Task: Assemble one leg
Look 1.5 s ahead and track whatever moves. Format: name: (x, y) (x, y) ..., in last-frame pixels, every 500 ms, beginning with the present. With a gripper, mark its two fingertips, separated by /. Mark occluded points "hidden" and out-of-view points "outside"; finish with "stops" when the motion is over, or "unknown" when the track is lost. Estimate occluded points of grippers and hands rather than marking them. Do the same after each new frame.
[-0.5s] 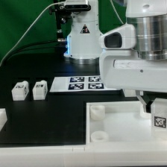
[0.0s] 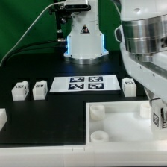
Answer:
white table leg with tags: (160, 117) (160, 115) (153, 117) (153, 117)
white square tabletop: (127, 123) (125, 117) (120, 122) (120, 122)
gripper: (159, 109)/(166, 117) (164, 109)/(162, 117) (164, 105)/(161, 120) outside

